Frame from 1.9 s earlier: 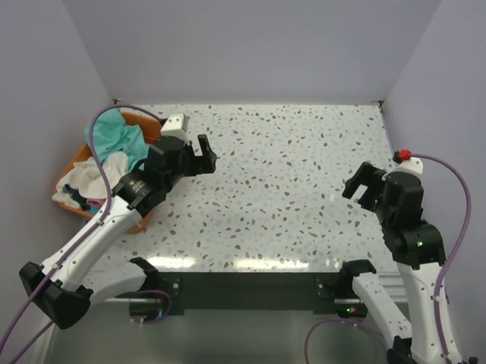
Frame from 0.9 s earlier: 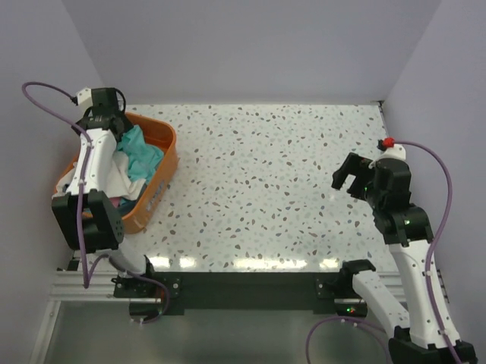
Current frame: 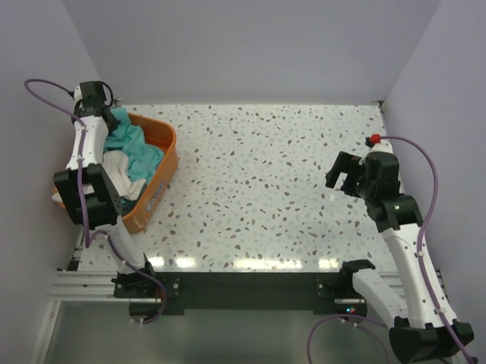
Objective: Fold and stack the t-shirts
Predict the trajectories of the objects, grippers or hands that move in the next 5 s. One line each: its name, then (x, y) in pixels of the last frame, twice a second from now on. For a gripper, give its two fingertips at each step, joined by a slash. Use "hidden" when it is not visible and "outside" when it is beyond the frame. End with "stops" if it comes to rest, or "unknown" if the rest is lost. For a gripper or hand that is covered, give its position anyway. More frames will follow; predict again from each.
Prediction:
turquoise t-shirt: (128, 146) (123, 115) (163, 99) (262, 143) (289, 186) (268, 203) (268, 203) (268, 202) (268, 201) (267, 200) (271, 168)
robot's left gripper: (109, 131)/(109, 130) (90, 69)/(90, 69) outside (306, 43)/(306, 43) (218, 133)/(227, 132) (205, 162)/(232, 160) (218, 153)/(242, 153) (224, 155)/(243, 156) (231, 153)/(231, 153) (227, 147)/(228, 147) (207, 122)/(208, 122)
robot's right gripper: (327, 175)/(354, 182) (325, 175)/(352, 182) (320, 175)/(345, 182) (349, 177)/(375, 192) (353, 185)/(380, 200) (318, 192)/(342, 203) (310, 199)/(322, 204) (311, 198)/(316, 200) (313, 194)/(321, 197) (318, 193)/(318, 193) (344, 153)/(344, 153)

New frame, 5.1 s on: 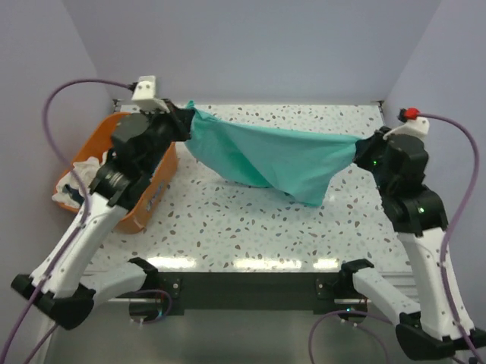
turquoise t-shirt: (273, 155) (266, 166) (274, 191) (270, 208) (267, 212) (268, 210) (272, 189) (275, 171) stops
robot's left gripper: (192, 110)/(192, 109) (120, 100)/(121, 100) (205, 78)/(206, 78) (227, 120)/(249, 121) (213, 157)/(238, 159) (204, 182)/(227, 179) (215, 148)/(236, 146) (220, 127)/(240, 126) (223, 118)/(244, 118) (202, 198)/(226, 198) (196, 237)/(215, 233)
robot's right gripper: (360, 141)/(360, 141) (459, 150)/(459, 150) (399, 127)/(399, 127) (340, 140)/(364, 148) (318, 165)/(342, 174) (306, 181)/(328, 189) (317, 153)/(339, 162) (327, 139)/(347, 147) (328, 133)/(351, 141) (343, 188)/(368, 201) (345, 203)/(368, 219)

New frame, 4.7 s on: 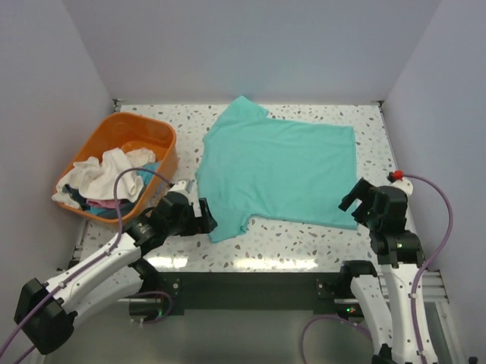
turquoise t-shirt: (275, 171) (275, 171) (275, 171) (275, 171) (276, 169) (277, 168) (278, 167) (278, 167) (278, 165) (279, 159) (278, 155)
robot's left gripper: (193, 226)/(216, 223) (203, 239)/(218, 236) (214, 237)/(215, 237) (212, 232)/(213, 232) (215, 227)/(215, 227) (222, 207)/(222, 207) (224, 194)/(224, 194) (223, 194)/(223, 193) (223, 184)/(223, 184) (228, 159)/(228, 159) (228, 136)/(229, 135)
robot's right gripper: (344, 198)/(369, 213) (346, 204)/(369, 221) (348, 207)/(370, 226) (341, 223)/(356, 240) (343, 225)/(349, 231) (347, 223)/(347, 223) (345, 220)/(353, 228) (343, 224)/(349, 229) (346, 218)/(346, 218) (346, 196)/(346, 196) (345, 180)/(345, 180)

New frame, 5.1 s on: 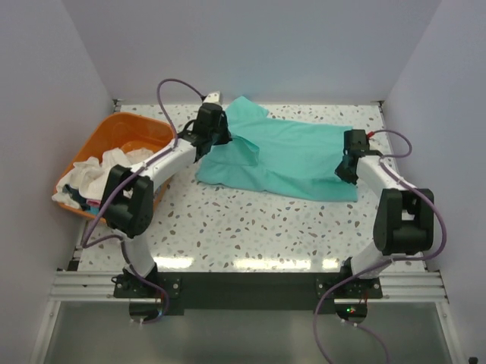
turquoise t-shirt: (278, 155) (278, 153) (278, 153) (273, 163) (267, 190) (265, 194) stops
robot's left gripper: (229, 134)/(229, 134) (220, 130)/(238, 129) (217, 144)/(239, 143) (215, 174)/(236, 172) (200, 218)/(223, 214) (200, 184)/(226, 180) (210, 127)/(233, 124) (211, 128)/(227, 128) (219, 135)/(220, 135) (219, 139)/(219, 139) (220, 140)/(220, 140)
robot's right gripper: (344, 179)/(344, 179) (344, 168)/(349, 171) (325, 166)/(347, 178) (314, 182)/(337, 191) (313, 215)/(336, 227) (324, 187)/(348, 200) (321, 165)/(345, 175) (323, 159)/(347, 169) (326, 147)/(349, 157) (324, 154)/(343, 163) (325, 150)/(343, 160)

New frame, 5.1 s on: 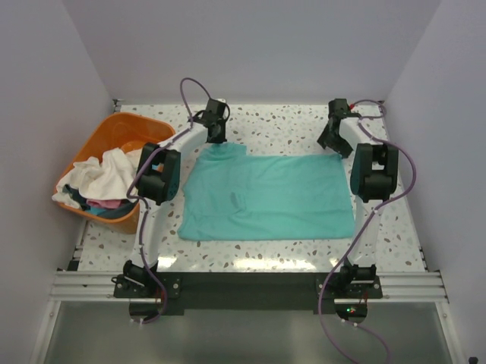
turquoise t-shirt: (265, 196) (265, 196) (266, 197) (268, 203) (270, 207) (269, 210) (269, 211) (269, 211) (267, 210) (267, 209) (275, 194)
robot's left gripper: (220, 141)/(220, 141) (220, 140)/(220, 140) (220, 144)/(220, 144) (215, 166)/(215, 166) (208, 183)/(208, 183) (205, 204)/(205, 204) (190, 212)/(214, 212) (208, 197)/(231, 197) (203, 201)/(225, 198) (202, 194)/(225, 190) (227, 156)/(248, 153)
robot's right gripper: (326, 148)/(343, 157) (335, 153)/(336, 154) (338, 162)/(338, 162) (341, 172)/(341, 172) (346, 172)/(346, 172) (346, 184)/(346, 184) (338, 190)/(361, 201) (301, 176)/(327, 180) (325, 201)/(350, 205) (342, 201)/(367, 213) (301, 206)/(324, 213)

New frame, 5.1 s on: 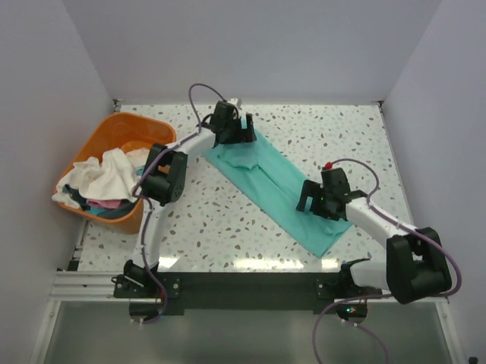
turquoise t-shirt: (277, 190) (270, 191) (257, 193) (253, 193) (253, 192) (253, 192) (253, 186) (253, 174) (253, 164) (252, 160) (252, 155)
robot's left gripper: (235, 141)/(255, 140) (250, 127)/(267, 125) (259, 125)/(272, 121) (253, 127)/(269, 122) (232, 211)/(253, 214) (221, 260)/(238, 261) (232, 258)/(232, 258) (239, 227)/(240, 227) (240, 180)/(240, 180) (235, 170)/(235, 170) (227, 164)/(240, 162)
robot's right gripper: (296, 209)/(319, 216) (276, 236)/(297, 238) (238, 252)/(259, 247) (243, 250)/(265, 243) (274, 256)/(299, 253) (274, 263)/(291, 262) (278, 262)/(278, 262) (273, 227)/(273, 227) (275, 176)/(275, 176) (272, 163)/(272, 163) (265, 155)/(275, 156)

